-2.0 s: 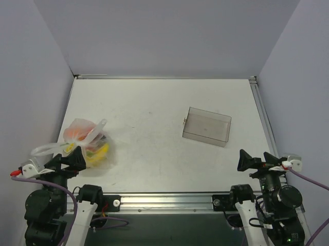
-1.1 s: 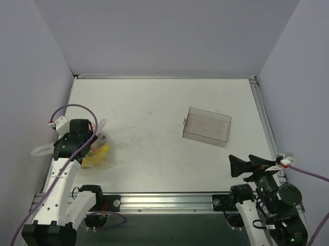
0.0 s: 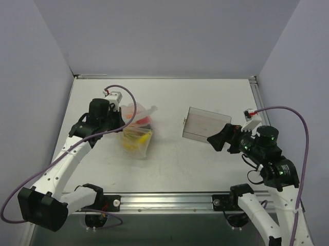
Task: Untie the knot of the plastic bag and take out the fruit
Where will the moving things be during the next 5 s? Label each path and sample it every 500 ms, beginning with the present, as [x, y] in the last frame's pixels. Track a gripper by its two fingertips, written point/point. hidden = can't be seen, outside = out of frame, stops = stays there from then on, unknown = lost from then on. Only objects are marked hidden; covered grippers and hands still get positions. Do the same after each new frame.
translucent plastic bag: [137, 130] [139, 140] [142, 150] [145, 151] [144, 143] [140, 140] [141, 141] [144, 139] [147, 137] stops
yellow banana bunch: [137, 140] [137, 148] [137, 156] [135, 157] [129, 149] [125, 146] [126, 146] [127, 143] [128, 139] [129, 139] hidden
red watermelon slice: [140, 122] [145, 133] [151, 145] [150, 148] [142, 145] [139, 144] [140, 145] [140, 143] [140, 142] [142, 144] [145, 148]
red apple: [142, 120] [149, 132] [156, 144] [160, 151] [157, 151] [153, 151] [154, 152] [152, 153] [150, 155] [148, 156] [147, 157]
dark round fruit: [146, 128] [144, 139] [143, 150] [144, 155] [145, 154] [140, 153] [141, 154] [139, 152] [137, 151] stops
yellow lemon: hidden hidden hidden [148, 141] [147, 138] [145, 137] [146, 137] [149, 136] [152, 134] [153, 135] [153, 137]
orange fruit: [132, 117] [139, 128] [146, 140] [157, 142] [161, 138] [157, 137] [159, 139] [162, 144] [165, 148] [164, 151] [159, 149]
robot's left gripper: [124, 124]/[124, 124] [137, 148]/[137, 148] [137, 150]/[137, 150] [129, 148]/[129, 148] [116, 134]/[116, 134] [116, 130]/[116, 130] [117, 133]/[117, 133] [117, 125]/[117, 125] [115, 119]/[129, 114] [132, 132]/[149, 129] [129, 133]/[147, 128]
robot's right gripper: [208, 139]/[223, 139] [165, 131]/[181, 125] [146, 139]/[158, 132] [159, 141]/[159, 141] [172, 140]/[176, 140] [158, 127]/[173, 117] [152, 127]/[155, 125] [175, 121]/[175, 121] [167, 127]/[167, 127] [160, 132]/[160, 132] [158, 136]/[158, 136]

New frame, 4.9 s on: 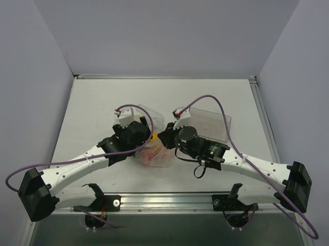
translucent plastic bag: [149, 138] [148, 140] [144, 142] [143, 141] [141, 141] [142, 148] [142, 149] [144, 150] [146, 150] stops
yellow banana bunch: hidden [134, 137] [129, 143] [129, 142] [127, 143] [129, 142] [126, 143] [127, 144] hidden hidden [137, 140]
red watermelon slice: [145, 148] [144, 146] [141, 144] [140, 146] hidden hidden [142, 155] [142, 156] [144, 156] [145, 154] [145, 152]
robot's left gripper: [130, 133]/[148, 128] [110, 129]/[124, 121] [100, 125]/[100, 125] [106, 119]/[106, 119] [111, 129]/[111, 129] [115, 137]/[115, 137] [101, 124]/[118, 120] [106, 139]/[124, 136] [114, 156]/[132, 151] [120, 155]/[137, 149] [127, 153]/[133, 150]
robot's right gripper: [158, 135]/[158, 135] [171, 136]/[171, 136] [174, 135]/[182, 135] [151, 127]/[166, 116] [144, 154]/[149, 149] [137, 188]/[140, 180] [132, 149]/[143, 132] [140, 150]/[151, 136] [145, 151]/[149, 147] [148, 148]/[148, 148] [148, 148]/[148, 148]

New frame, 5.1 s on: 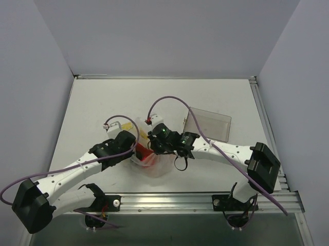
translucent plastic bag: [147, 149] [147, 143] [146, 143] [148, 143] [148, 151] [149, 151] [151, 150] [149, 149] [142, 145] [139, 139] [138, 137]
yellow banana bunch: [137, 140] [136, 138] [137, 136] [137, 136] [138, 143] [139, 143] [141, 140] [138, 139] [125, 138] [125, 127] [131, 113]
red watermelon slice: [144, 151] [142, 145] [142, 145] [142, 145] [143, 154] [145, 151] [145, 149] [144, 148] [138, 145] [135, 143] [133, 140]
red apple: [149, 160] [148, 156] [146, 160] [146, 160] [143, 167] [145, 166] [148, 164] [147, 163] [137, 162] [137, 158] [137, 156]
dark round fruit: [137, 155] [136, 151] [134, 153] [134, 154] [136, 155] [135, 157] [136, 158] [135, 157] [129, 153] [128, 151] [127, 149]
yellow lemon: hidden [153, 138] [151, 141] [151, 142] hidden [154, 150] [156, 146] [156, 145] hidden [140, 134] [141, 134]
orange fruit: hidden [161, 147] [159, 151] [158, 152] hidden [163, 160] [163, 157] [161, 156] [152, 153] [149, 148] [149, 145]
robot's left gripper: [128, 151]/[129, 151] [123, 137]/[123, 137] [122, 141]/[122, 141] [124, 142]/[124, 142] [125, 146]/[125, 146] [125, 145]/[125, 145] [125, 145]/[125, 145] [125, 145]/[125, 145] [114, 135]/[114, 135] [109, 134]/[109, 134] [107, 135]/[107, 135]
robot's right gripper: [152, 147]/[152, 147] [169, 139]/[172, 139] [158, 129]/[174, 123] [152, 146]/[156, 144] [150, 172]/[152, 169] [141, 143]/[145, 139] [149, 136]/[158, 130] [147, 138]/[151, 136] [138, 128]/[140, 126] [144, 119]/[146, 118] [152, 112]/[154, 111]

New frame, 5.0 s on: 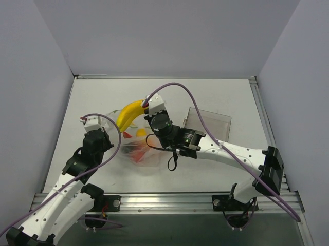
translucent plastic bag: [138, 137] [139, 137] [138, 136] [138, 136] [138, 136] [139, 137] [143, 139] [143, 145] stops
yellow banana bunch: [131, 114] [173, 96] [205, 111] [205, 118] [205, 120] stops
red watermelon slice: [133, 140] [133, 139] [133, 139] [133, 139] [133, 139] [134, 140] [136, 142] hidden [139, 151] [141, 148] [139, 146]
red apple: [137, 156] [137, 155] [137, 155] [137, 155] [137, 155] [138, 156] [142, 156] hidden [141, 161] [143, 162] [140, 162]
yellow lemon: [141, 134] [141, 134] [142, 134] [142, 134] [142, 134] [143, 136] [146, 139] hidden hidden hidden hidden
orange fruit: [149, 145] [149, 145] [148, 145] [148, 145] [148, 145] [149, 146] [151, 147] hidden hidden [161, 150] [159, 150]
robot's left gripper: [107, 135]/[107, 135] [108, 136]/[108, 136] [110, 136]/[110, 136] [111, 136]/[111, 136] [111, 135]/[111, 135] [113, 137]/[113, 137] [119, 142]/[119, 142] [120, 147]/[120, 147] [121, 150]/[121, 150] stops
robot's right gripper: [152, 112]/[154, 111] [194, 101]/[196, 101] [222, 120]/[224, 120] [219, 125]/[221, 125] [211, 122]/[226, 125] [193, 116]/[209, 116] [140, 130]/[151, 122] [135, 162]/[137, 161] [137, 148]/[141, 145] [137, 145]/[142, 141] [138, 147]/[139, 146]

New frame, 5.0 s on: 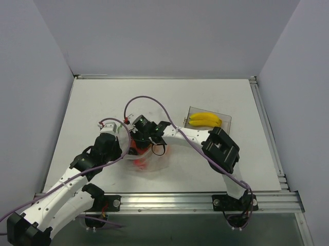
translucent plastic bag: [144, 144] [143, 143] [143, 143] [143, 143] [143, 143] [143, 143] [143, 143] [143, 143] [145, 145] [146, 148] [147, 150]
red watermelon slice: [139, 147] [138, 139] [139, 124] [161, 111] [197, 117] hidden hidden hidden [208, 133] stops
orange fruit: [160, 150] [155, 150] [155, 149] [156, 149] [156, 149] [156, 149] [156, 149] [156, 150] [159, 151] [162, 154] [168, 156]
robot's left gripper: [121, 151]/[121, 151] [116, 147]/[116, 147] [116, 145]/[116, 145] [116, 145]/[116, 145] [116, 145]/[116, 145] [117, 145]/[117, 145] [116, 145]/[116, 145] [117, 145]/[117, 145] [122, 147]/[122, 147] [125, 152]/[125, 152] [125, 153]/[125, 153]
robot's right gripper: [138, 147]/[139, 146] [143, 144]/[144, 143] [136, 127]/[137, 126] [163, 110]/[164, 109] [202, 121]/[203, 119] [203, 131]/[205, 127] [195, 131]/[200, 119] [157, 127]/[166, 116] [132, 148]/[139, 142] [135, 157]/[143, 151] [138, 167]/[148, 161]

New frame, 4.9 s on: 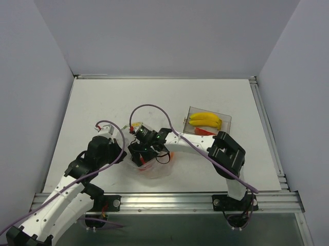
translucent plastic bag: [147, 150] [147, 150] [143, 145] [142, 144] [142, 144] [142, 144] [142, 144] [142, 144] [142, 145] stops
red apple: [144, 163] [143, 159] [140, 132] [176, 114] [200, 119] [197, 125] hidden [203, 125] stops
orange fruit: [168, 156] [168, 156] [158, 153] [155, 151] [155, 151] [155, 151] [155, 151] [156, 152] [159, 155] stops
robot's left gripper: [125, 153]/[125, 153] [124, 151]/[124, 151] [118, 140]/[118, 140] [113, 138]/[113, 138] [113, 138]/[113, 138] [114, 139]/[114, 139] [114, 138]/[114, 138] [114, 138]/[114, 138] [115, 138]/[115, 138] [118, 140]/[118, 140] [118, 140]/[118, 140]
robot's right gripper: [137, 166]/[148, 160] [138, 162]/[146, 157] [132, 131]/[141, 126] [171, 110]/[180, 107] [200, 115]/[210, 115] [190, 123]/[202, 123] [172, 118]/[186, 114] [132, 136]/[142, 129] [126, 147]/[135, 141] [121, 153]/[132, 146] [125, 152]/[133, 147]

